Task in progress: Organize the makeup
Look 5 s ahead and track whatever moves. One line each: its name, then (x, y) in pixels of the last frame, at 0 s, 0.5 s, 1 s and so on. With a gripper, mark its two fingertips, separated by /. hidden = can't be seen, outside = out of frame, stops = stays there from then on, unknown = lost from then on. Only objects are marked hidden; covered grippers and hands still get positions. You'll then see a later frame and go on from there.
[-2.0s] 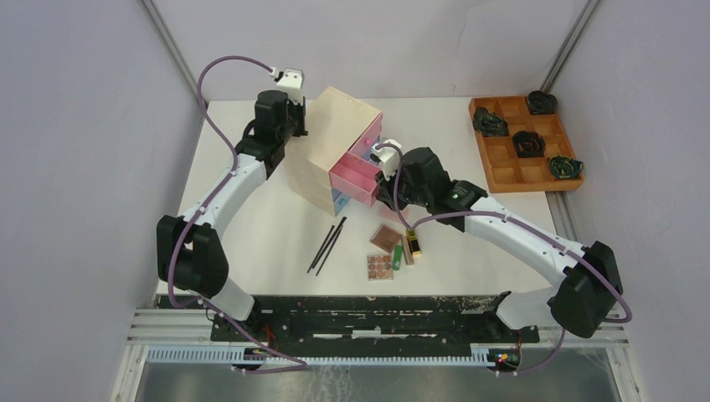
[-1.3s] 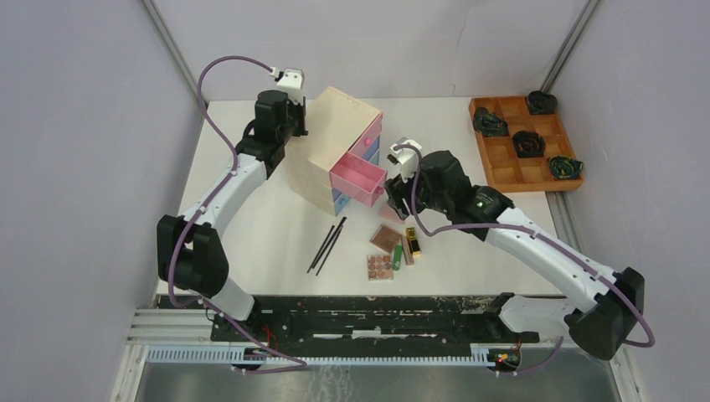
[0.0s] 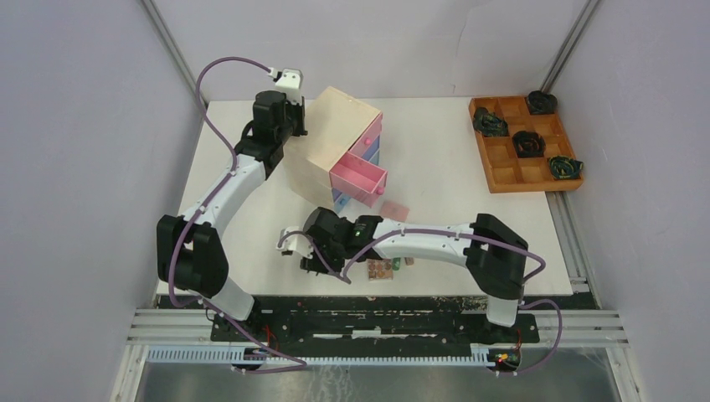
long black makeup brush: hidden hidden (328, 242) (329, 241) (330, 242) (334, 246) (341, 237) (339, 220) (346, 182) (359, 161) (375, 171)
thin black makeup brush: (321, 249) (321, 249) (317, 248) (310, 245) (303, 241) stops
thin black makeup brush: (330, 250) (330, 250) (330, 250) (330, 250) (330, 253) (331, 265) (328, 274) (327, 280) stops
robot's right gripper: (322, 270)/(324, 256) (321, 253)/(324, 241) (319, 254)/(322, 242) (315, 250)/(318, 240) (316, 245)/(316, 242) (320, 243)/(320, 243) (325, 235)/(325, 235) (327, 216)/(327, 216) (333, 174)/(333, 174) (344, 150)/(344, 150) (360, 163)/(360, 163)

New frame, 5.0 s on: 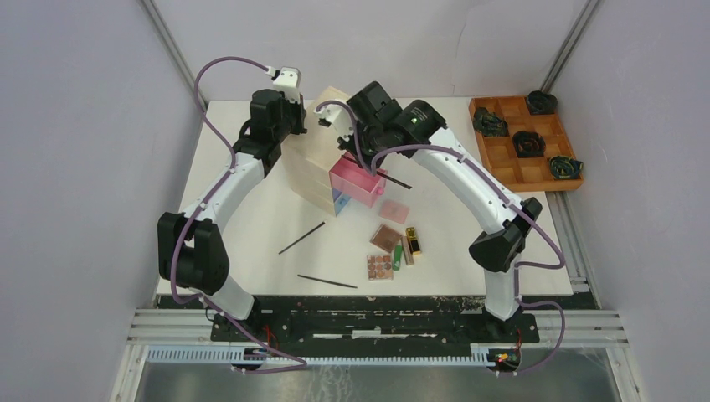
long black makeup brush: (376, 172) (379, 175) (377, 175) (372, 173) (367, 170) (360, 169) (356, 168) hidden (356, 168) stops
robot's right gripper: (360, 163)/(360, 163) (365, 168)/(365, 168) (362, 170)/(362, 170) (355, 164)/(355, 164) (346, 166)/(355, 153) (347, 162)/(359, 146) (348, 187)/(351, 182) (321, 241)/(324, 228) (311, 244)/(312, 232) (310, 236)/(311, 224) (309, 236)/(310, 225)

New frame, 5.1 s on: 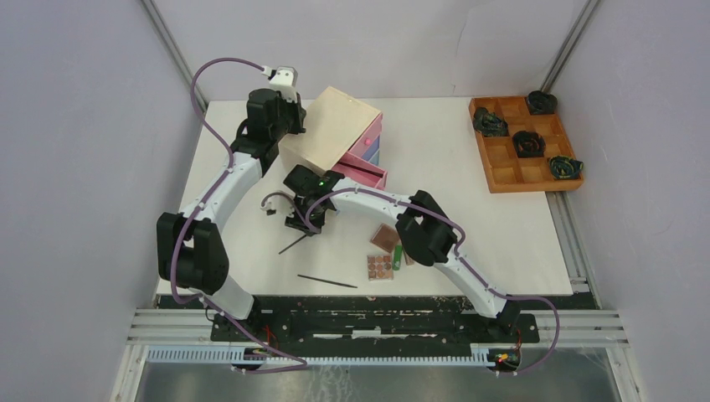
thin black makeup brush: (301, 238) (312, 241) (327, 246) (330, 240) hidden (370, 170) (367, 171) (362, 170) hidden hidden hidden
robot's right gripper: (309, 235)/(310, 226) (314, 235)/(314, 235) (337, 253)/(337, 253) (337, 212)/(337, 212) (372, 168)/(372, 168) (383, 169)/(383, 169) (387, 171)/(387, 171) (381, 166)/(381, 166) (385, 169)/(385, 169) (377, 166)/(377, 166) (368, 170)/(370, 164)

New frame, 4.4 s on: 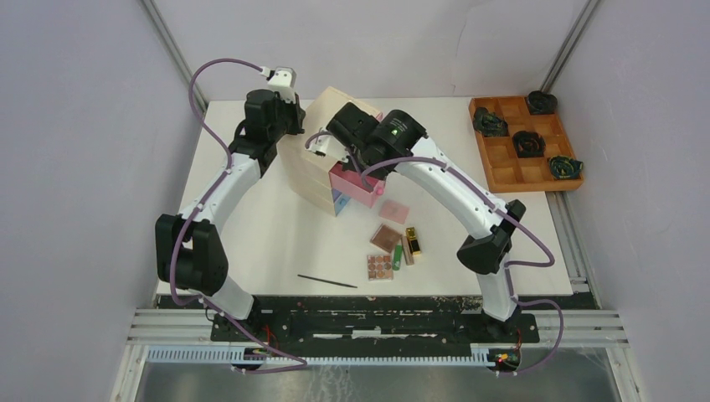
robot's right gripper: (380, 166)/(380, 166) (370, 170)/(371, 167) (364, 175)/(369, 161) (365, 170)/(368, 162) (363, 169)/(364, 165) (353, 171)/(358, 157) (374, 165)/(374, 165) (379, 171)/(379, 171) (368, 175)/(368, 175) (362, 167)/(369, 157) (336, 210)/(343, 190)

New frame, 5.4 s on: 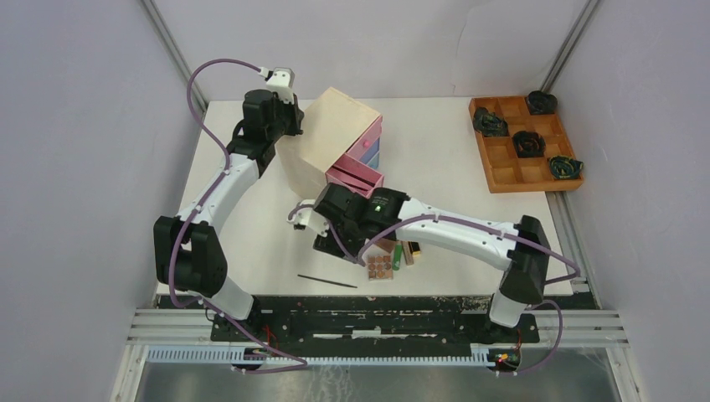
thin black makeup brush: (327, 280) (327, 280) (328, 279) (332, 276) (325, 260) hidden hidden hidden hidden hidden hidden
robot's right gripper: (341, 257)/(347, 238) (330, 281)/(335, 264) (333, 283)/(338, 271) (334, 277)/(334, 277) (333, 259)/(333, 259) (346, 187)/(346, 187) (370, 181)/(370, 181) (367, 177)/(367, 177) (363, 174)/(363, 174) (375, 168)/(375, 168) (379, 172)/(379, 172)

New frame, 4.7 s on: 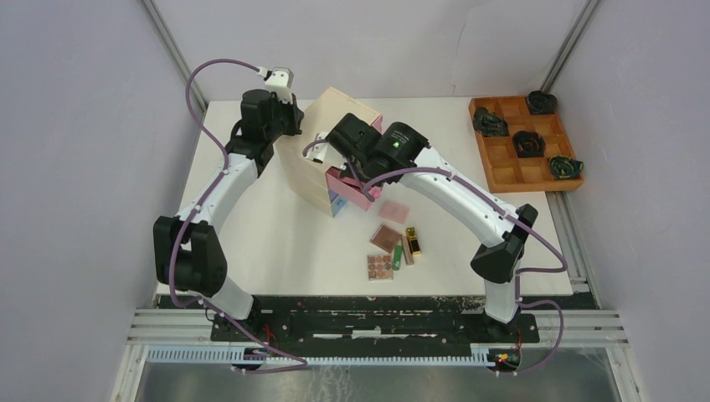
robot's left gripper: (301, 116)/(301, 116) (301, 116)/(301, 116) (301, 116)/(301, 116) (301, 116)/(301, 116) (301, 116)/(301, 116) (299, 117)/(299, 117) (292, 125)/(292, 125) (309, 122)/(309, 122) (323, 135)/(323, 135) stops
robot's right gripper: (376, 169)/(376, 169) (378, 174)/(378, 174) (375, 173)/(375, 171) (362, 171)/(363, 169) (354, 176)/(360, 156) (394, 156)/(397, 153) (396, 191)/(396, 191) (386, 188)/(386, 188) (385, 191)/(385, 191) (378, 184)/(378, 184) (372, 159)/(372, 159)

